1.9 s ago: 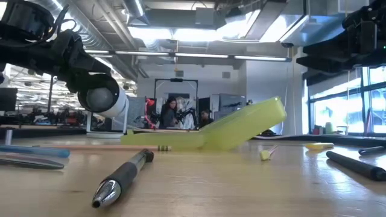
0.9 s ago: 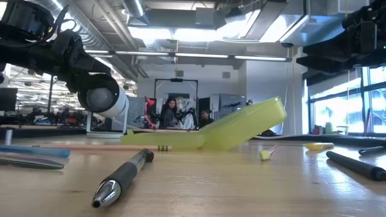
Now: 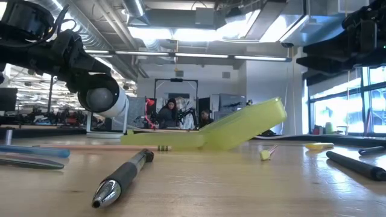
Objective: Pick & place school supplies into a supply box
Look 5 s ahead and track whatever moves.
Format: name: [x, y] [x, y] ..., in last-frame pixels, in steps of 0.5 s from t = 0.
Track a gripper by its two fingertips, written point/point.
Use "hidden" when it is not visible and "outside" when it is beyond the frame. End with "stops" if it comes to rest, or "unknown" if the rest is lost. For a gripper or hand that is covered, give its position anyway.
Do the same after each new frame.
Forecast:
robot's left gripper: [110, 85]/[110, 72] [110, 85]/[110, 72] [110, 85]/[110, 71] [110, 85]/[111, 72] [115, 62]/[113, 46] [108, 63]/[99, 52] [110, 76]/[101, 61] [98, 92]/[89, 82] [87, 115]/[78, 112] [82, 146]/[70, 151] [79, 150]/[72, 153]
robot's right gripper: [301, 51]/[295, 62] [300, 49]/[295, 64] [299, 49]/[295, 66] [299, 49]/[295, 66] [299, 49]/[295, 66] [299, 49]/[295, 66] [299, 49]/[295, 66] [299, 46]/[295, 64] [297, 48]/[297, 68] stops

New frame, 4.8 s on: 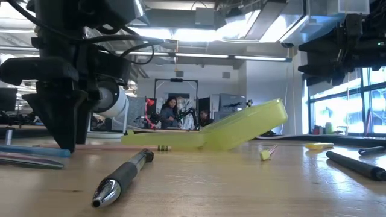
wooden pencil with green-banded ferrule: [102, 147] [103, 148] [109, 149] [122, 151] [131, 144] [148, 130] [187, 112] [226, 94] [225, 110] hidden hidden
robot's left gripper: [80, 149]/[70, 153] [78, 151]/[75, 152] [82, 151]/[82, 151] [94, 150]/[94, 150] [101, 148]/[101, 148] [129, 122]/[129, 122] [197, 87]/[198, 87] [221, 97]/[221, 97] [222, 120]/[223, 119] [222, 118]/[224, 117] [222, 119]/[226, 116]

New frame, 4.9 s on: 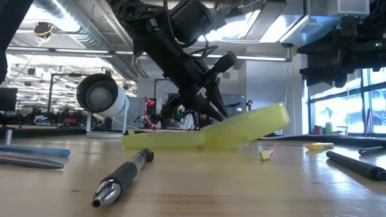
yellow pen: [319, 146] [319, 146] [319, 146] [319, 146] [319, 146] [319, 146] [319, 146] [321, 146] [327, 146] [328, 135] [284, 89]
robot's left gripper: [222, 119]/[226, 116] [221, 87]/[228, 80] [202, 51]/[207, 43] [177, 70]/[181, 64] [159, 66]/[162, 62] [157, 69]/[159, 64] [155, 66]/[158, 61] stops
robot's right gripper: [296, 52]/[298, 72] [303, 30]/[296, 52] [314, 50]/[309, 68] [309, 83]/[298, 86] [299, 101]/[288, 102] [324, 134]/[298, 126] [321, 145]/[299, 140] [326, 154]/[308, 150] [325, 154]/[319, 153] [319, 137]/[315, 136] [270, 72]/[271, 74]

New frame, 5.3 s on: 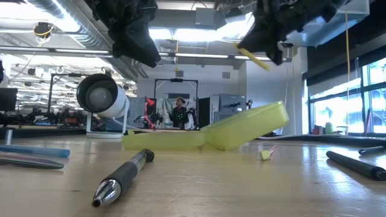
yellow pen: [252, 57] [249, 85] [246, 114] [244, 131] hidden hidden hidden hidden hidden hidden hidden
translucent green supply box: [217, 131] [219, 132] [222, 134] [226, 135] [231, 136] stops
pencil with yellow eraser cap: [269, 153] [270, 153] [270, 153] [272, 153] [276, 153] stops
robot's left gripper: [155, 66]/[158, 61] [156, 66]/[158, 61] [156, 66]/[158, 61] [156, 66]/[158, 61] [156, 66]/[158, 61] [156, 66]/[158, 61] [156, 66]/[158, 61] [156, 66]/[159, 62] [159, 64]/[163, 59] [162, 61]/[166, 56] [162, 61]/[166, 56]
robot's right gripper: [235, 48]/[236, 52] [219, 92]/[221, 95] [230, 119]/[233, 121] [237, 136]/[240, 137] [236, 136]/[243, 139] [232, 122]/[238, 126] [244, 97]/[245, 101] [310, 74]/[299, 81] [365, 92]/[345, 95] [373, 114]/[354, 115] [368, 118]/[349, 119]

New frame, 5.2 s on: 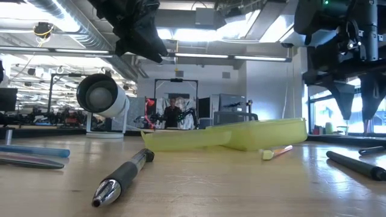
slim black pen: [373, 150] [373, 150] [373, 150] [373, 150] [366, 149] [361, 149] [365, 133] [336, 86] [305, 103] [274, 119] [262, 127]
robot's right gripper: [369, 118]/[347, 119] [375, 120]/[338, 119] outside/[354, 136] outside/[361, 150] [381, 153]/[364, 152] [383, 151]/[375, 151] outside [355, 96]/[348, 98] [266, 81]/[266, 83] [273, 128]/[274, 129] [273, 131]/[275, 132]

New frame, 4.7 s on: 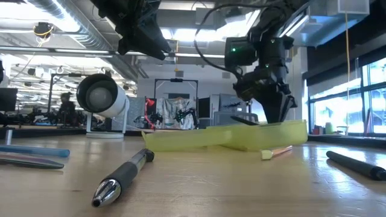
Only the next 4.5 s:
robot's right gripper: [273, 131]/[275, 132] [273, 131]/[275, 132] [271, 132]/[275, 133] [266, 87]/[266, 92] [361, 67]/[352, 74] [373, 67]/[357, 76] outside/[363, 85] outside outside outside

